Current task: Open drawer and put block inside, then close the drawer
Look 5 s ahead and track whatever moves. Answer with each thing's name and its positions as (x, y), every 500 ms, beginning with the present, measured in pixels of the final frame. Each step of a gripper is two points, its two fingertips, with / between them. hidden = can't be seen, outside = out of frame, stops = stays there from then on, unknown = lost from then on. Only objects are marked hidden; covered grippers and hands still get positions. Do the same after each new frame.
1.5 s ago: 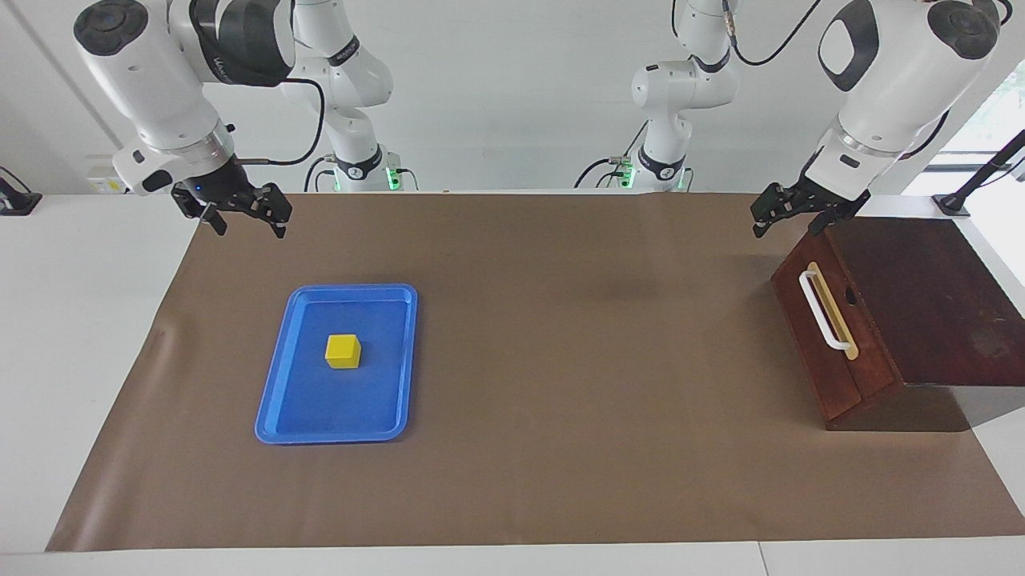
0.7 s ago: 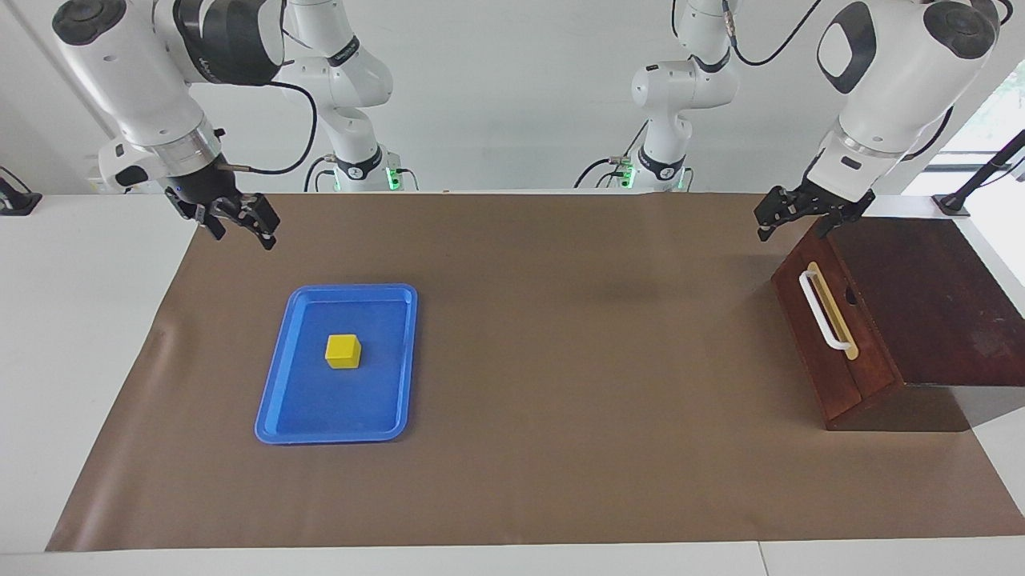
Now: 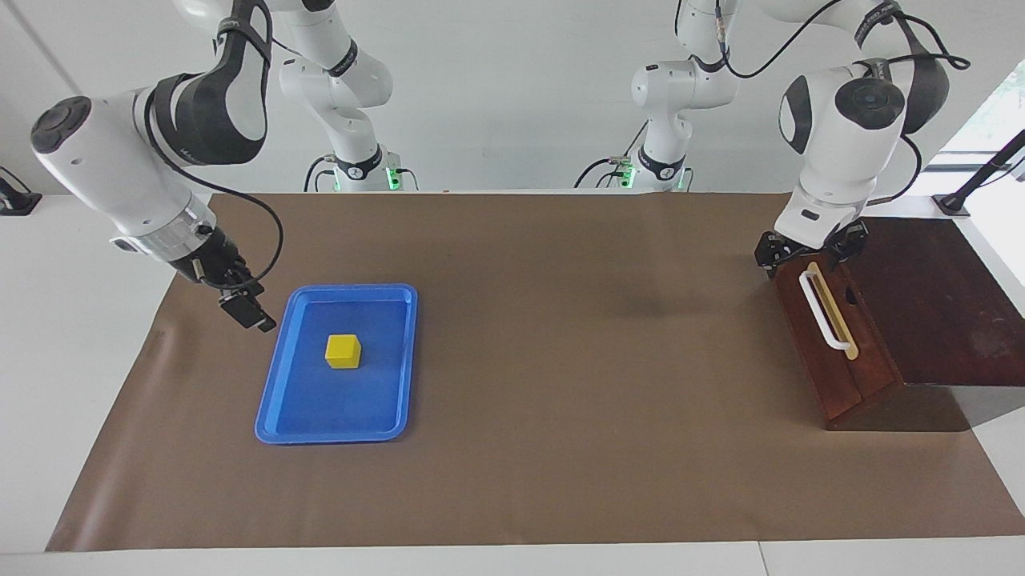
wooden drawer with white handle: (902, 314) (902, 314) (902, 314) (902, 314) (876, 314) (841, 314) (823, 314) stops
robot's left gripper: (774, 274)/(829, 268) (765, 303)/(818, 298) (773, 318)/(826, 313) (774, 327)/(827, 322) (742, 336)/(793, 329) (716, 336)/(766, 329) (694, 334)/(743, 327) (690, 332)/(738, 325) (689, 329)/(737, 321) (693, 319)/(742, 309) (695, 307)/(742, 292)
robot's right gripper: (262, 296)/(272, 329) (309, 324)/(304, 363) (319, 335)/(313, 376) (327, 334)/(322, 374) (335, 334)/(329, 372) (336, 336)/(329, 374) (338, 336)/(331, 373) (344, 339)/(337, 376) (346, 340)/(341, 373) stops

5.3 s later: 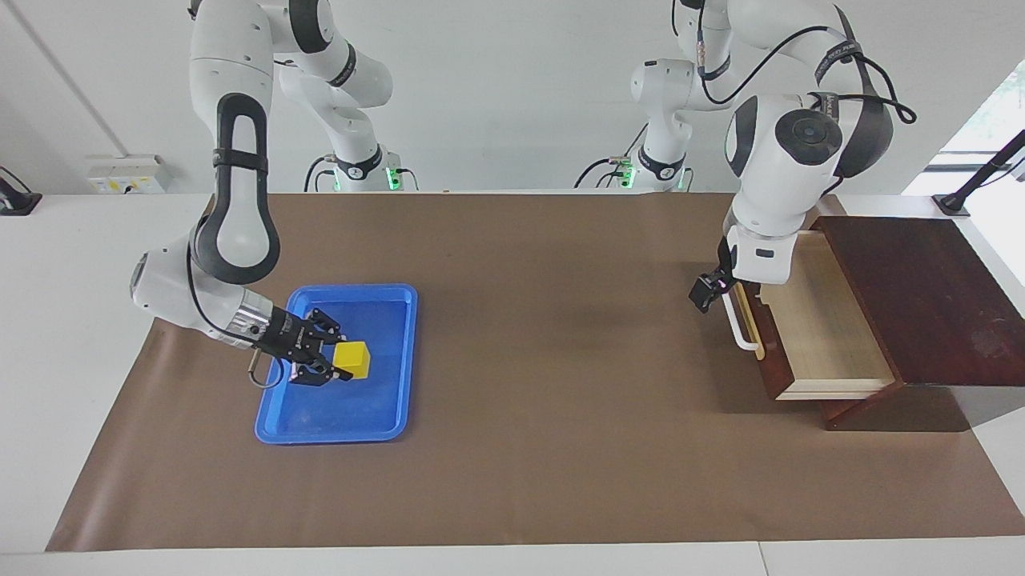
yellow block: (352, 360) (426, 355) (554, 330) (564, 332) (573, 334) (573, 336) stops
robot's left gripper: (704, 308)/(743, 283) (713, 318)/(721, 279) (709, 328)/(693, 284) (633, 335)/(619, 291) (601, 344)/(587, 302) (596, 360)/(580, 317) (581, 357)/(568, 315) (584, 357)/(573, 321) stops
robot's right gripper: (356, 353)/(352, 377) (429, 347)/(427, 375) (550, 322)/(554, 348) (567, 327)/(569, 354) (572, 327)/(574, 354) (574, 328)/(575, 355) (573, 331)/(574, 358) stops

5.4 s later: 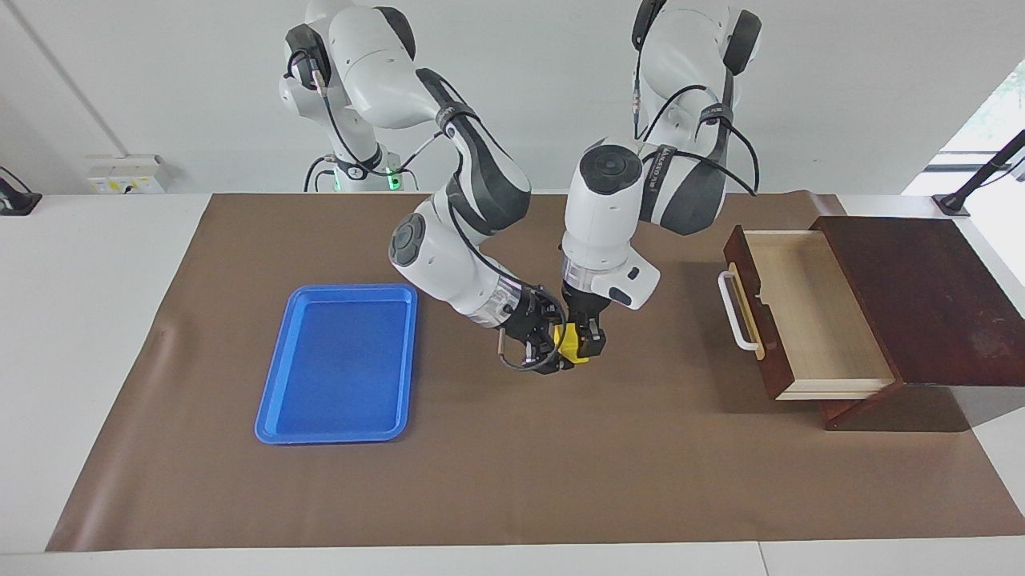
yellow block: (570, 342) (569, 345) (572, 381) (596, 349) stops
robot's left gripper: (585, 355)/(576, 326) (582, 352)/(574, 324) (608, 356)/(599, 334) (610, 346)/(610, 345) (609, 345)/(609, 345) (603, 340)/(603, 340) (608, 349)/(605, 325) (640, 349)/(647, 306) (648, 332)/(673, 295) (654, 315)/(689, 286) (694, 322)/(721, 287)
robot's right gripper: (572, 334)/(571, 366) (568, 331)/(566, 377) (562, 334)/(559, 381) (553, 337)/(549, 384) (552, 336)/(549, 383) (551, 337)/(547, 384) (522, 329)/(520, 377) (486, 317)/(489, 364) (433, 290)/(444, 334) (361, 266)/(383, 302) (278, 241)/(318, 265)

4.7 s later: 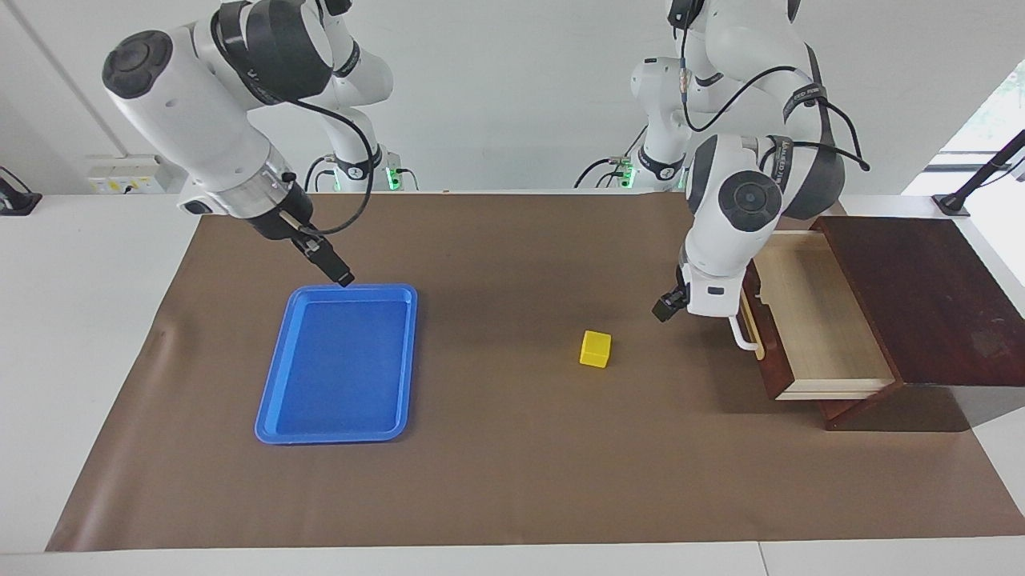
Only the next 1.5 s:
robot's left gripper: (667, 315)/(702, 286) (721, 334)/(741, 296) (728, 340)/(747, 302) (727, 340)/(747, 302)
robot's right gripper: (320, 250)/(349, 281) (264, 245)/(315, 258) (236, 255)/(296, 253) (233, 256)/(293, 253)

